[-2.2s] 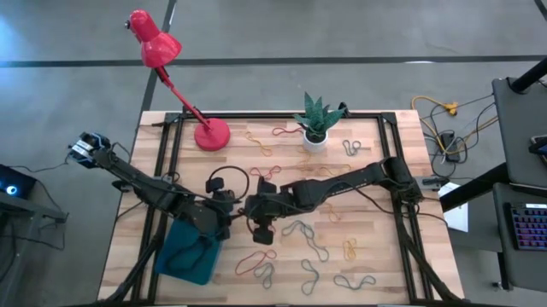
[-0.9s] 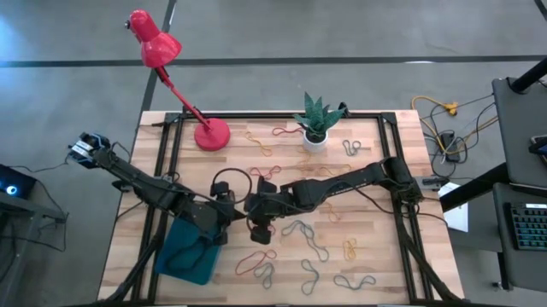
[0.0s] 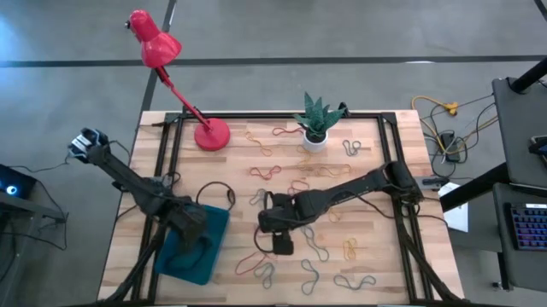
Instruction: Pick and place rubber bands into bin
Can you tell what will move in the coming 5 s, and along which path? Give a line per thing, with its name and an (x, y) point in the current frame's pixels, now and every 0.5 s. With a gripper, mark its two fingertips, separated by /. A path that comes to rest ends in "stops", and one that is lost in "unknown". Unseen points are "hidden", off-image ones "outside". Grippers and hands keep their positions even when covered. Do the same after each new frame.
yellow rubber band: (350, 249) (350, 249) (350, 249) (350, 249) hidden hidden hidden hidden hidden hidden (250, 195)
robot's left gripper: (195, 235)/(195, 235) (198, 234)/(199, 245) (204, 226)/(205, 238) (206, 223)/(208, 236) (206, 223)/(208, 235) (206, 223)/(208, 235) (207, 223)/(208, 235) (226, 214)/(227, 227) (239, 197)/(242, 209) (247, 195)/(250, 206) (252, 188)/(256, 198)
robot's right gripper: (275, 238)/(274, 223) (269, 239)/(268, 223) (301, 247)/(299, 233) (340, 249)/(349, 241) (346, 251)/(356, 245) (349, 252)/(354, 249) (332, 249)/(332, 249) (272, 226)/(272, 226) (253, 207)/(253, 207) (249, 197)/(249, 197) (247, 193)/(247, 193)

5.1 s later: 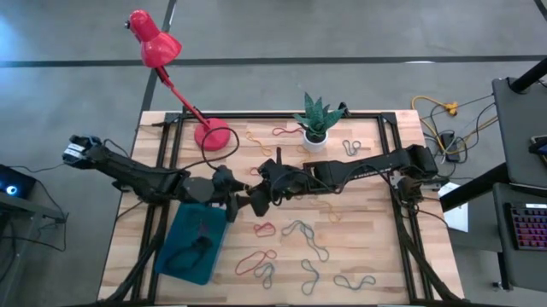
yellow rubber band: (250, 195) (249, 197) (227, 201) (191, 224) hidden hidden hidden hidden hidden hidden hidden
robot's left gripper: (252, 186)/(256, 196) (254, 191)/(254, 192) (230, 193)/(230, 193) (187, 230)/(187, 231) (191, 238)/(190, 249) (199, 240)/(198, 251) stops
robot's right gripper: (247, 192)/(247, 192) (246, 192)/(246, 192) (262, 207)/(267, 201) (272, 215)/(278, 204) (307, 236)/(308, 222) (344, 281)/(349, 267) (346, 282)/(351, 270) (344, 281)/(348, 268) (344, 278)/(347, 265) (341, 278)/(343, 265) (342, 280)/(343, 275)

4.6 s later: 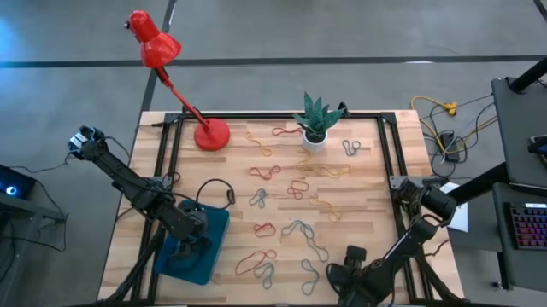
gray rubber band: hidden hidden hidden (341, 275) (341, 276) (341, 276) hidden hidden hidden hidden (254, 210)
robot's left gripper: (200, 239)/(199, 250) (200, 239)/(199, 251) (200, 239)/(199, 251) (202, 241)/(200, 252) (204, 239)/(202, 251) (203, 238)/(202, 249) (203, 237)/(201, 249) (203, 237)/(201, 249) (203, 237)/(201, 248) (205, 238)/(204, 250) (226, 204)/(228, 217)
robot's right gripper: (341, 278)/(343, 266) (342, 280)/(343, 277) (330, 274)/(330, 274) (300, 231)/(300, 231) (315, 261)/(317, 256) (317, 267)/(321, 256) (327, 269)/(332, 259) (326, 268)/(330, 261) (324, 273)/(324, 272) (278, 234)/(278, 234) (250, 204)/(250, 204)

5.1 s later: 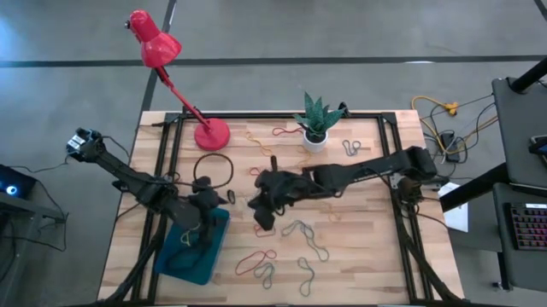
gray rubber band: (253, 210) (245, 216) (243, 218) (241, 218) (241, 218) (240, 219) (215, 221) (196, 222) hidden hidden hidden
robot's left gripper: (230, 203)/(232, 217) (235, 200)/(236, 215) (238, 210)/(236, 226) (240, 207)/(238, 222) (242, 213)/(241, 220) (240, 217)/(240, 217) (197, 204)/(197, 204) (195, 235)/(195, 235) (189, 241)/(189, 245) (203, 232)/(203, 241) (205, 232)/(204, 240)
robot's right gripper: (248, 206)/(248, 206) (244, 212)/(244, 212) (246, 215)/(246, 215) (243, 216)/(243, 216) (243, 216)/(243, 216) (242, 216)/(242, 214) (249, 220)/(253, 208) (270, 220)/(274, 208) (300, 238)/(302, 224) (296, 245)/(297, 232) (316, 260)/(320, 247)

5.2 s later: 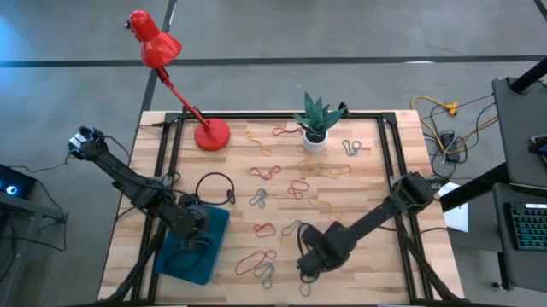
gray rubber band: hidden (315, 244) (315, 244) (315, 244) hidden hidden (257, 202) stops
robot's left gripper: (205, 230)/(205, 238) (208, 227)/(208, 235) (208, 226)/(208, 235) (206, 228)/(206, 236) (205, 228)/(205, 236) (212, 230)/(212, 239) (225, 209)/(226, 218) (236, 192)/(238, 201) (251, 203)/(251, 213) (256, 199)/(256, 208) (258, 206)/(258, 206)
robot's right gripper: (316, 252)/(324, 243) (312, 246)/(322, 241) (305, 247)/(313, 241) (310, 247)/(315, 242) (310, 255)/(310, 255) (278, 233)/(278, 233) (253, 207)/(253, 207) (252, 208)/(252, 208) (252, 210)/(252, 210) stops

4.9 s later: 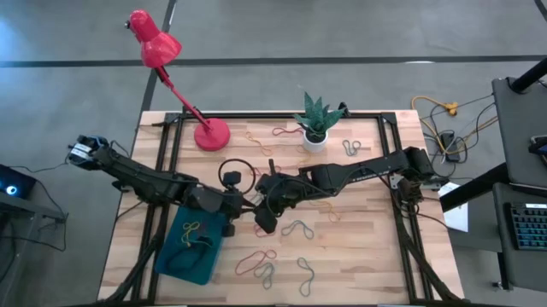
gray rubber band: (255, 204) (250, 207) (220, 215) (182, 223) hidden hidden hidden (198, 233) stops
robot's left gripper: (257, 206)/(257, 207) (254, 205)/(254, 205) (218, 202)/(218, 202) (186, 228)/(186, 228) (181, 233)/(181, 236) (180, 234)/(180, 246) (188, 237)/(188, 249) (191, 237)/(192, 248) (191, 237)/(192, 248) (191, 237)/(192, 248) (201, 229)/(201, 240)
robot's right gripper: (254, 212)/(254, 212) (255, 212)/(256, 211) (268, 211)/(274, 203) (270, 210)/(276, 201) (286, 224)/(290, 214) (315, 246)/(320, 236) (331, 220)/(338, 212) (324, 205)/(331, 198) (324, 206)/(326, 203) (307, 219)/(307, 219) (261, 204)/(261, 204)

